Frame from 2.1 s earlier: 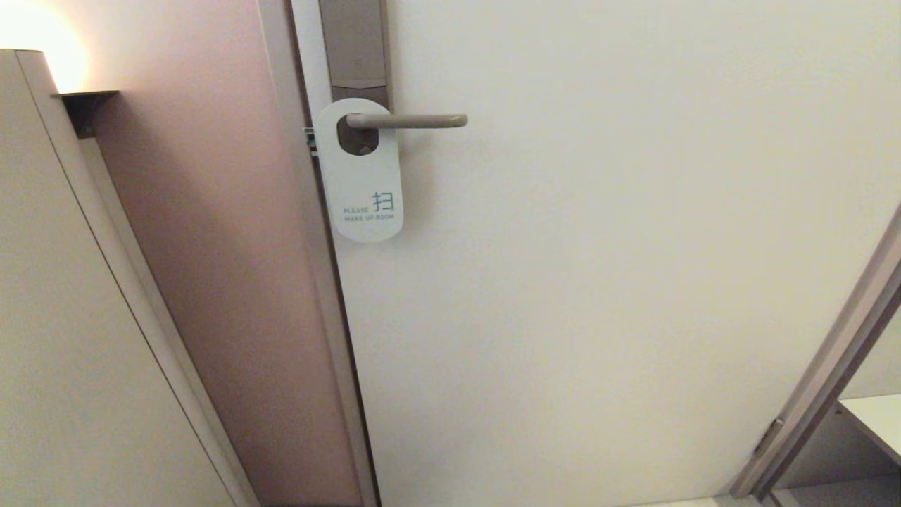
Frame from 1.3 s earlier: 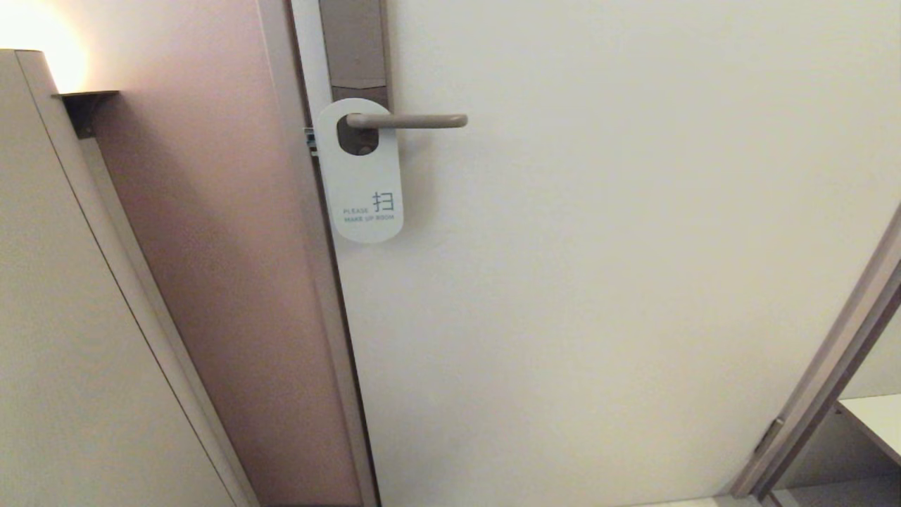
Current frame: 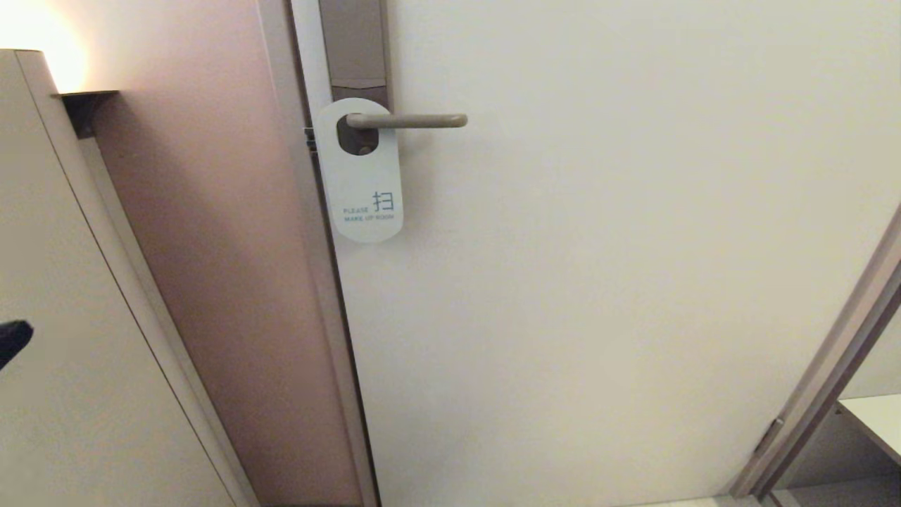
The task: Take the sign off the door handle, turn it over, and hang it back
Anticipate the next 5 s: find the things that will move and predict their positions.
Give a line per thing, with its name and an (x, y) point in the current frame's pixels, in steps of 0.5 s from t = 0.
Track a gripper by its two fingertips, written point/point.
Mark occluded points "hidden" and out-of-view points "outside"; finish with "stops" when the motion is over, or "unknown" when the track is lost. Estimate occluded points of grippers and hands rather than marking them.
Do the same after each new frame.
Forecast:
robot's left gripper: (30, 333)/(32, 334) (141, 237)/(143, 237) (197, 217)/(241, 220) (245, 219)/(294, 228) (286, 218)/(327, 221) (318, 200)/(356, 207) (340, 209)/(376, 219) (347, 208)/(383, 219) (344, 197)/(381, 208) (348, 199)/(385, 211) (353, 191)/(390, 202)

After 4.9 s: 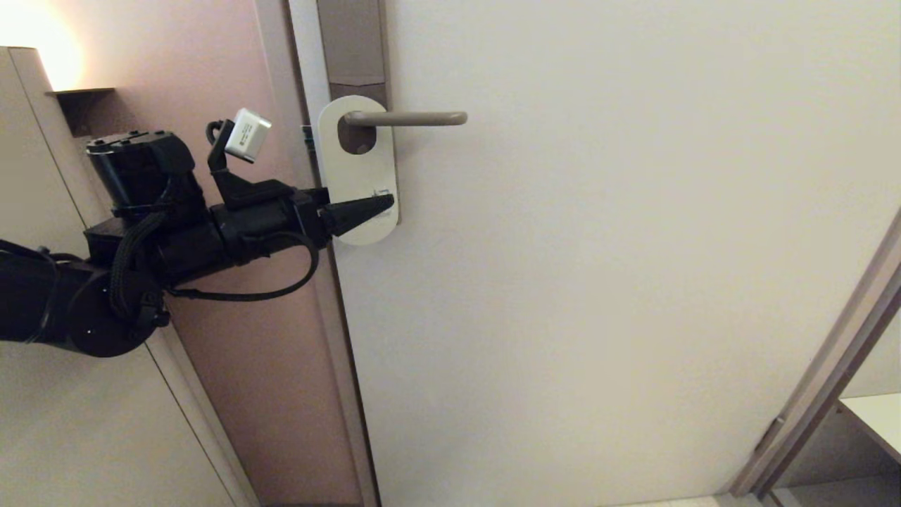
white door hanger sign: (359, 170) (358, 170) (358, 170) (358, 170) (358, 170) (365, 167) (381, 159) (376, 153) (380, 159) stops
robot's left gripper: (352, 193)/(389, 204) (360, 194)/(398, 205) (369, 193)/(407, 205) (374, 192)/(411, 204) (377, 188)/(414, 200) (387, 185)/(411, 194) (396, 184)/(398, 185) (392, 177)/(392, 177) (398, 177)/(399, 177) (396, 182)/(397, 182) (395, 190)/(396, 191)

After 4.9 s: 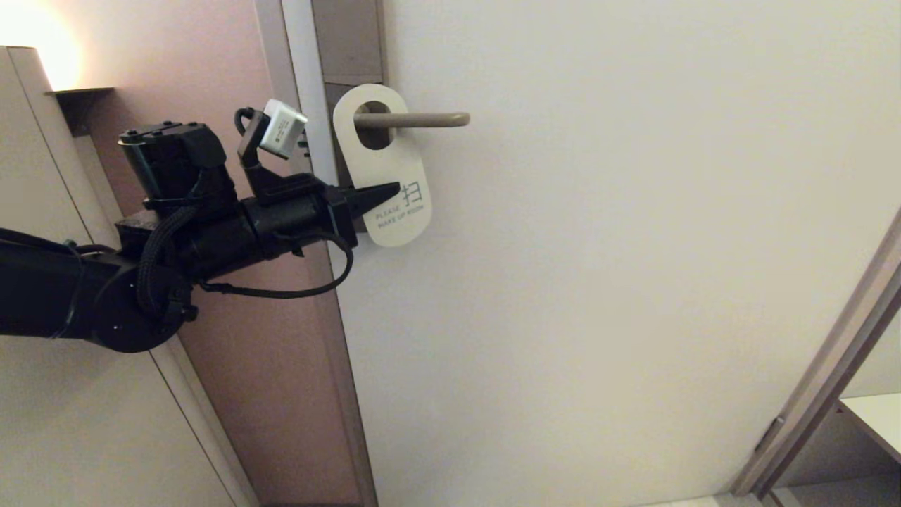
white door hanger sign: (381, 165) (379, 163) (380, 162) (379, 163) (391, 158) (414, 158) (426, 157) (448, 152) (462, 151) (489, 167) (523, 197)
robot's left gripper: (396, 191)/(397, 191) (388, 189)/(390, 190) (394, 188)/(395, 188) (386, 189)/(388, 189) (399, 183)/(400, 184) (419, 183)/(420, 184) (428, 182)/(429, 183) (449, 177)/(450, 178) (458, 174)/(460, 174) (485, 189)/(487, 190) (522, 230)/(524, 231)

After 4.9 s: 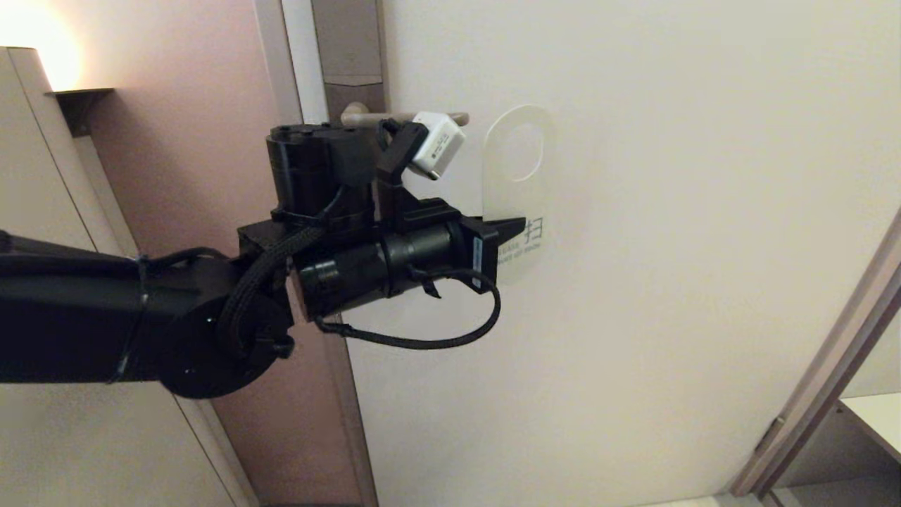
white door hanger sign: (517, 194) (566, 217) (615, 239) (647, 295) (651, 307) (647, 300) (635, 290) (632, 284) (640, 277) (652, 268) (650, 263)
robot's left gripper: (517, 225)/(519, 226) (567, 254)/(570, 256) (620, 284)/(623, 286) (634, 354)/(637, 357) (635, 355)/(638, 358) (632, 352)/(635, 354) (618, 338)/(620, 341) (616, 337)/(619, 339) (624, 331)/(627, 333) (641, 321)/(643, 323) (644, 308)/(647, 310)
robot's right gripper: outside outside outside outside outside outside outside outside outside outside (859, 374)/(860, 372)

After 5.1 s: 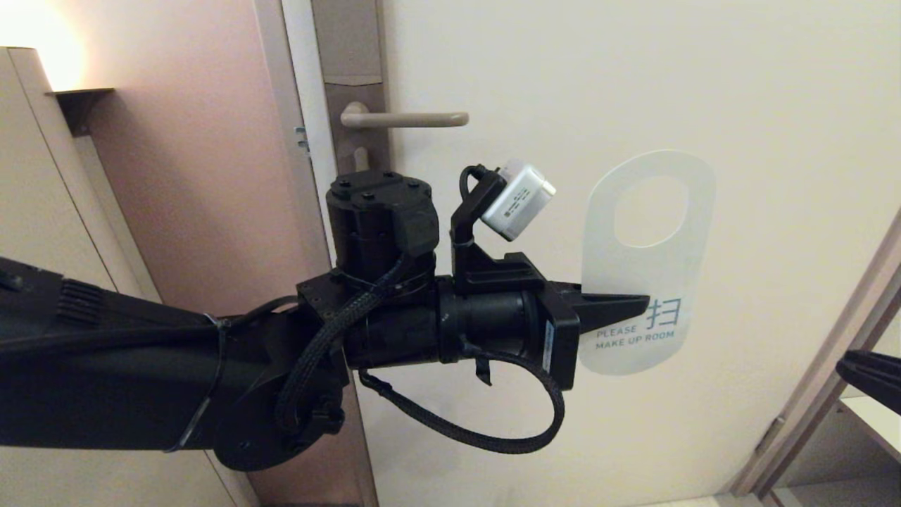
white door hanger sign: (646, 263) (633, 256) (635, 236) (637, 217) (637, 223) (637, 248) (620, 270) (616, 289) (617, 313) stops
robot's left gripper: (637, 304)/(639, 306) (622, 295)/(624, 296) (630, 288)/(633, 290) (640, 265)/(642, 266) (656, 276)/(658, 278) (656, 306)/(658, 308) (629, 333)/(631, 335) (628, 342)/(630, 344) (628, 377)/(629, 379) stops
robot's right gripper: (839, 358)/(846, 351) (793, 380)/(831, 334) (765, 391)/(812, 324) (696, 345)/(742, 272) (649, 322)/(694, 246) (658, 348)/(699, 268) (675, 394)/(711, 307) (657, 434)/(683, 330) (648, 441)/(673, 337) (643, 438)/(668, 337) (631, 434)/(658, 335)

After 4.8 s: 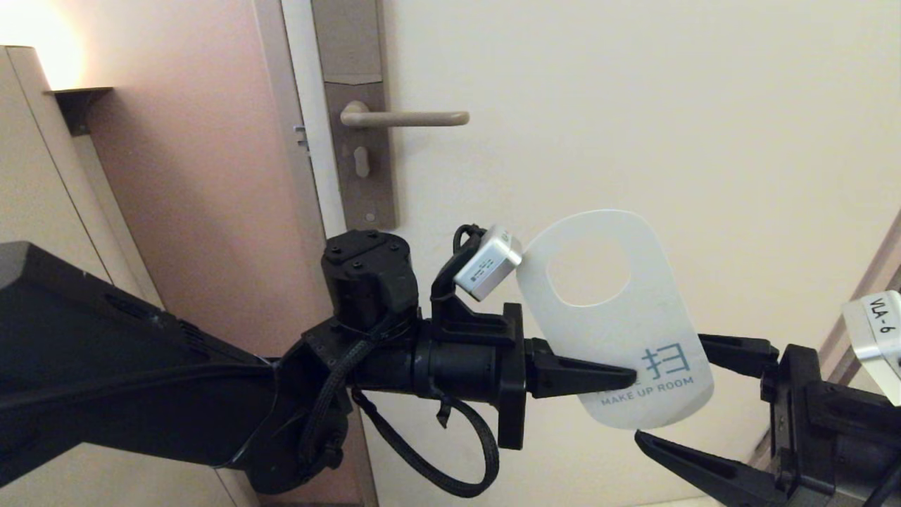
robot's left gripper: (625, 376)/(626, 378) (624, 376)/(625, 378) (622, 379)/(624, 382) (623, 386)/(624, 389) (622, 389)/(623, 392) (613, 376)/(630, 415) (601, 362)/(634, 438) (572, 346)/(609, 431) (520, 329)/(552, 410) (517, 341)/(541, 403) (497, 322)/(498, 323)
robot's right gripper: (635, 432)/(662, 334) (623, 437)/(649, 334) (629, 403)/(642, 353) (637, 381)/(637, 379) (637, 381)/(637, 379) (637, 383)/(637, 381) (637, 383)/(637, 381) (639, 381)/(640, 379) (643, 370)/(643, 369) stops

